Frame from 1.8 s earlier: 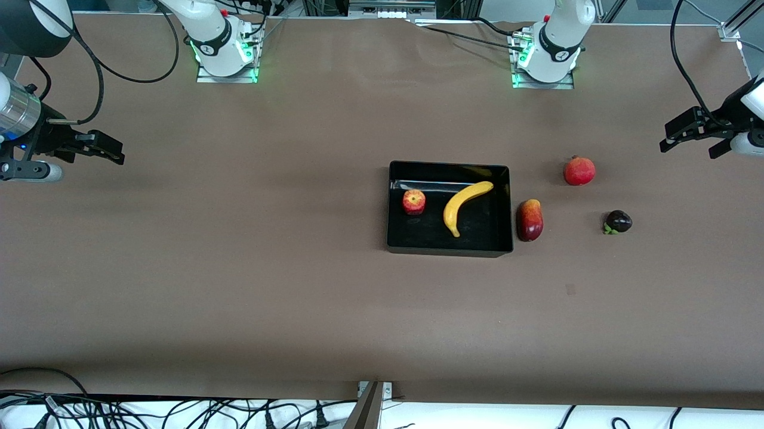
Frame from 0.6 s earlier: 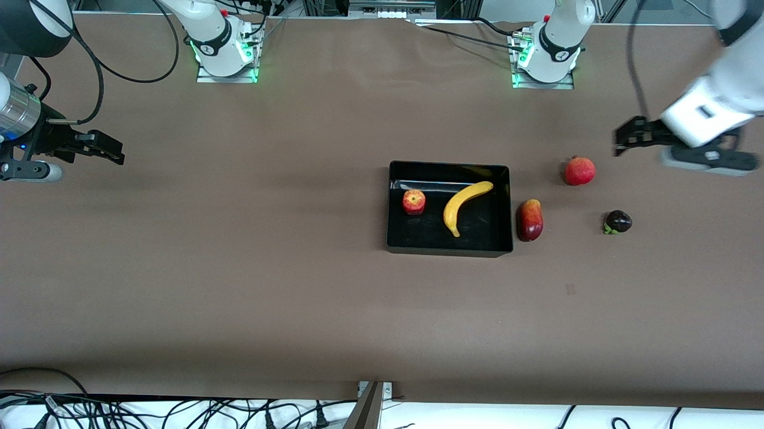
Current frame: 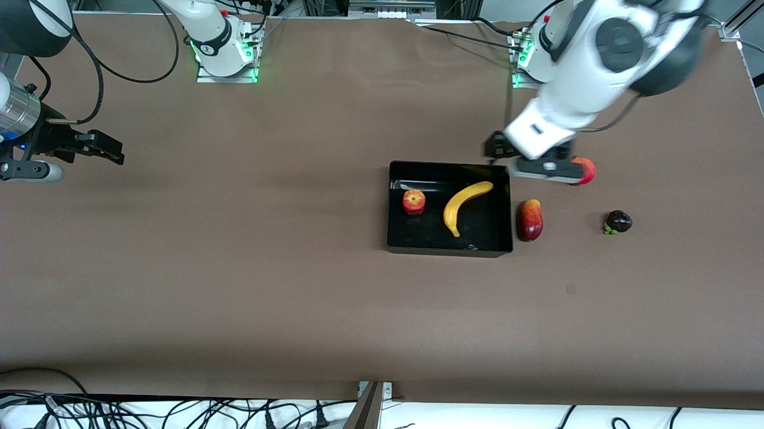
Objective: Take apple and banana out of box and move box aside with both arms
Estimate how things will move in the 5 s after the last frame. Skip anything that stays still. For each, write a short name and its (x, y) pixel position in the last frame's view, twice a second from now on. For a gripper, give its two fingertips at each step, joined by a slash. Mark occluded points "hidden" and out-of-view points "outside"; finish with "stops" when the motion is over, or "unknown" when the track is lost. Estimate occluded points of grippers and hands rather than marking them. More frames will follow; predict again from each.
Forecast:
small red-yellow apple: (414, 200) (414, 200) (414, 200) hidden hidden hidden (528, 211) (571, 219) stops
robot's left gripper: (489, 163)/(529, 167) (413, 179)/(446, 183) (403, 189)/(434, 193) (396, 192)/(426, 196) (398, 197)/(419, 201) (427, 200)/(450, 204) (518, 198)/(541, 207) (565, 206)/(586, 218) (559, 210)/(577, 221) (558, 194)/(585, 210) (481, 170)/(513, 185)

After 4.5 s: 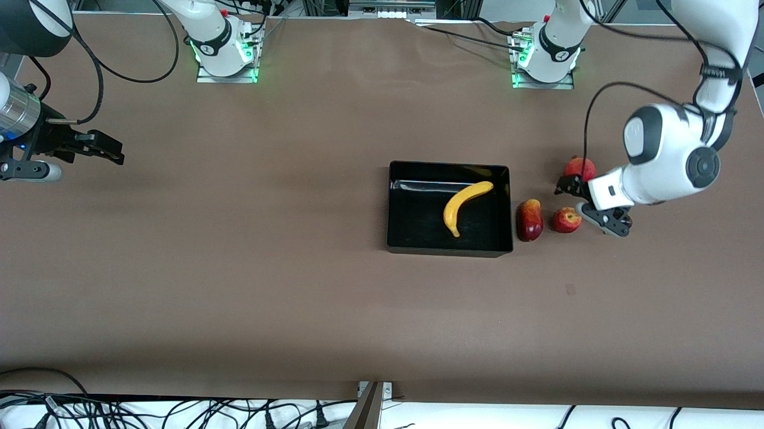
yellow banana: (463, 205) (463, 205) (463, 205) (463, 205) (463, 205) (463, 205) (471, 210) (489, 212) (546, 233) (576, 261) (578, 269)
robot's left gripper: (555, 191)/(582, 208) (473, 170)/(504, 184) (454, 182)/(482, 197) (455, 186)/(482, 201) (454, 187)/(481, 201) (455, 192)/(472, 201) (458, 196)/(467, 202) (474, 193)/(484, 199) (542, 211)/(553, 219) (579, 246)/(587, 255) (568, 251)/(585, 269)
robot's right gripper: (75, 159)/(120, 160) (75, 159)/(120, 160) (75, 159)/(120, 160) (75, 158)/(120, 160) (75, 158)/(120, 160) (75, 158)/(120, 160) (75, 158)/(120, 160) (75, 158)/(120, 160) (127, 167)/(170, 163) (254, 186)/(293, 181) (345, 193)/(379, 191)

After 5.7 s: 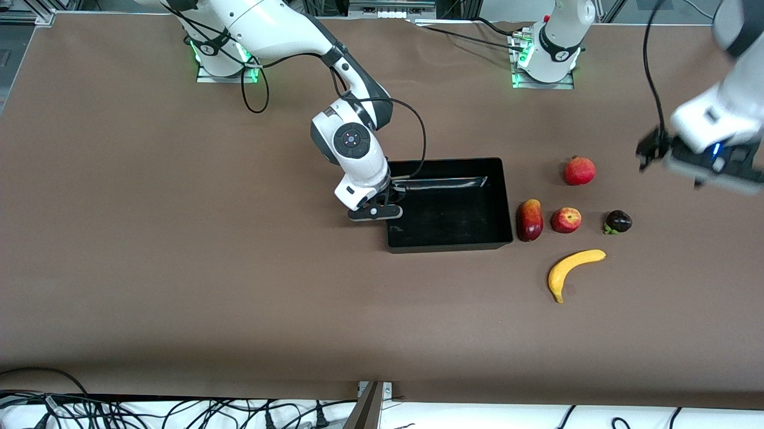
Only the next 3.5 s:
black rectangular box: (450, 205) (434, 209) (336, 221) (220, 227) stops
robot's left gripper: (642, 171)/(691, 187) (632, 134)/(681, 142) (633, 135)/(681, 142) (640, 141)/(689, 148) (642, 144)/(692, 151) stops
robot's right gripper: (383, 204)/(389, 203) (376, 205)/(378, 205) (269, 218)/(270, 218) (148, 222)/(149, 221) (151, 218)/(162, 217) (91, 193)/(127, 190) (63, 176)/(106, 169) (74, 164)/(117, 160)

